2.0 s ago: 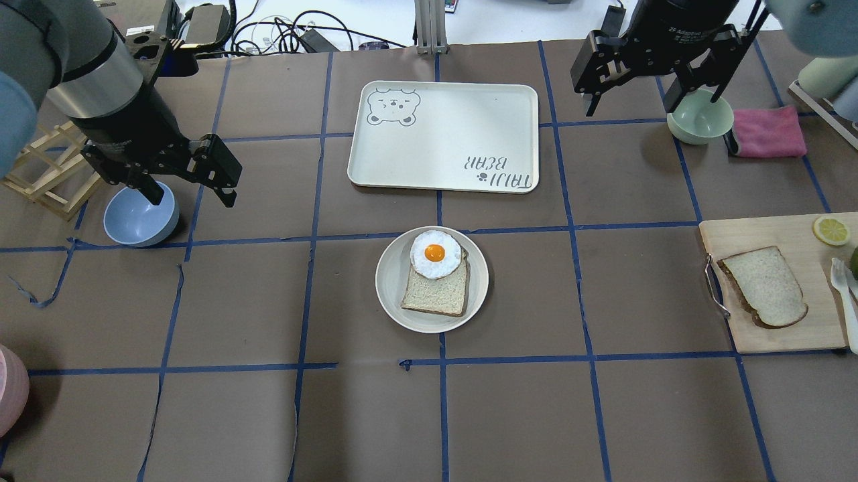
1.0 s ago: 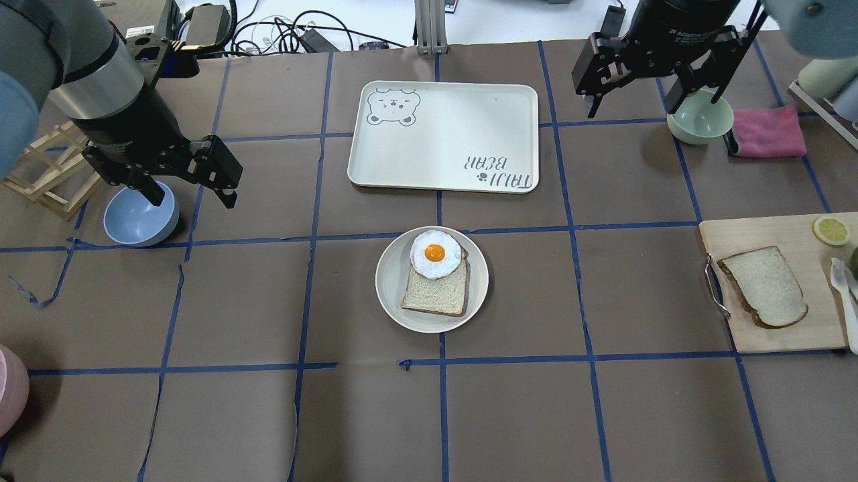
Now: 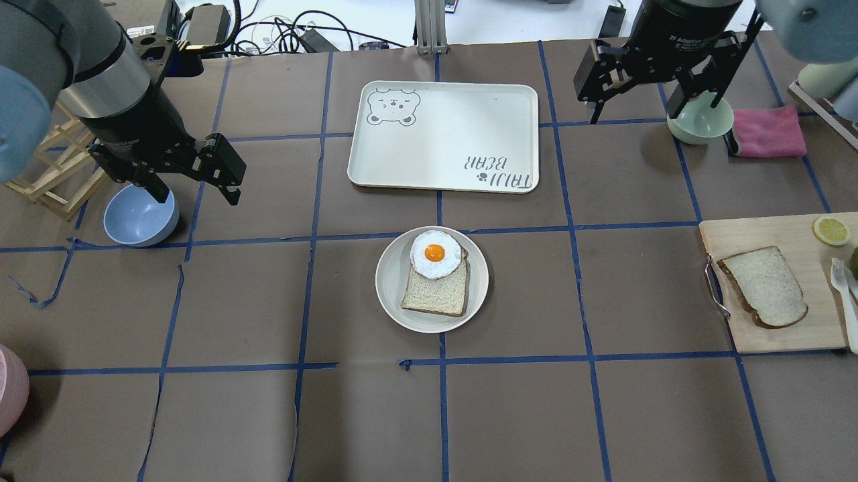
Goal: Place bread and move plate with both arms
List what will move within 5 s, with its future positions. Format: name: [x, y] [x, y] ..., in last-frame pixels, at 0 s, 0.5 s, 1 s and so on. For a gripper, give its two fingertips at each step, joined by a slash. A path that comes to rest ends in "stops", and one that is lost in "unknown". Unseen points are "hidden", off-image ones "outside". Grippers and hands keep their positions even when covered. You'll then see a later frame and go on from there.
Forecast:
bread slice with dark crust: [763, 285] [763, 285] [763, 285] [763, 285] [763, 285] [763, 285] [764, 285] [766, 285] [767, 283] [753, 268] [703, 236]
robot's right gripper: [594, 116]/[667, 113] [594, 119]/[667, 116] [616, 132]/[689, 126] [683, 184]/[752, 172] [726, 259]/[787, 249] [726, 291]/[776, 278] [730, 295]/[766, 284] [744, 293]/[750, 291] [746, 289]/[749, 288] [767, 251]/[769, 251] [752, 210]/[753, 209]

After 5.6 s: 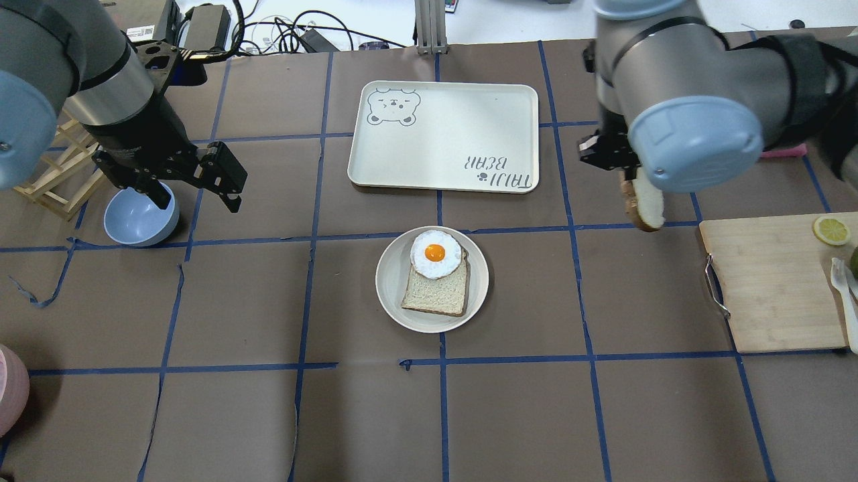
bread slice with dark crust: [641, 195] [529, 228] [460, 263] [450, 275] [446, 281] stops
robot's left gripper: [169, 204]/[234, 207] [170, 205]/[235, 207] [169, 205]/[234, 208] [169, 204]/[234, 208] [169, 204]/[234, 208] [172, 197]/[236, 200] [183, 179]/[244, 181] [224, 204]/[279, 203] [273, 223]/[324, 220] [331, 245]/[377, 244] [356, 266]/[387, 267]
robot's right gripper: [631, 173]/[632, 173] [479, 213]/[480, 213] [445, 235]/[446, 235] [442, 256]/[443, 256] [417, 236]/[445, 241] [464, 164]/[527, 165] [558, 100]/[627, 89] [582, 97]/[649, 86] [584, 83]/[653, 71] [587, 96]/[655, 87] [586, 103]/[656, 95]

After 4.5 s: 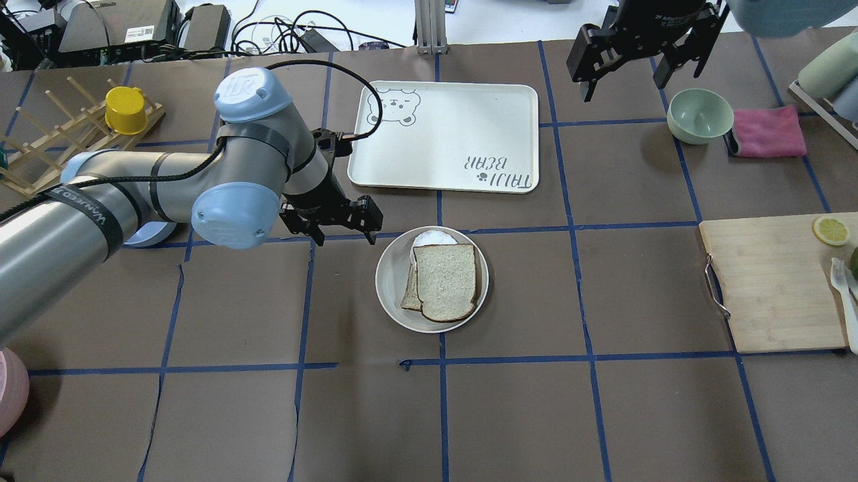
bread slice with dark crust: [446, 281] [446, 281] [446, 281] [446, 266] [445, 251] [443, 232] [439, 181] [440, 119] [446, 115] stops
round white plate: [432, 278] [432, 278] [432, 278] [429, 264] [427, 249] [425, 231] [421, 183] [424, 124] [434, 121] stops
square pale bread slice: [436, 283] [436, 283] [436, 283] [433, 267] [431, 251] [429, 232] [426, 184] [431, 126] [438, 122] stops
fried egg: [436, 253] [436, 253] [436, 253] [433, 238] [431, 224] [429, 205] [424, 159] [425, 103] [431, 103] stops
robot's left gripper: [328, 244]/[375, 243] [355, 265]/[387, 266] [359, 275]/[390, 277] [373, 277]/[381, 277] [374, 249]/[376, 249] [368, 211]/[370, 211] [363, 166]/[365, 166] [373, 126]/[375, 125] [383, 124]/[384, 123] [377, 122]/[393, 116] [322, 111]/[364, 97]

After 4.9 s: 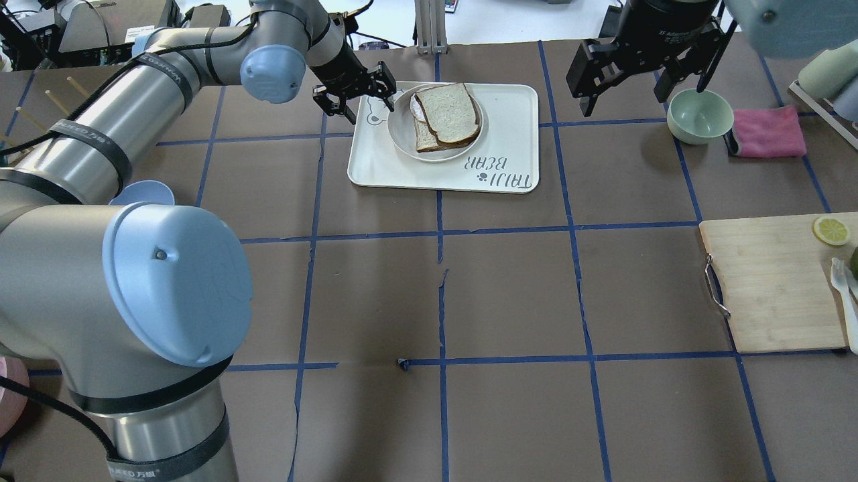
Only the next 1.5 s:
robot's left gripper: [336, 115]/[376, 102] [265, 98]/[315, 85] [215, 136]/[273, 121] [195, 179]/[258, 163]

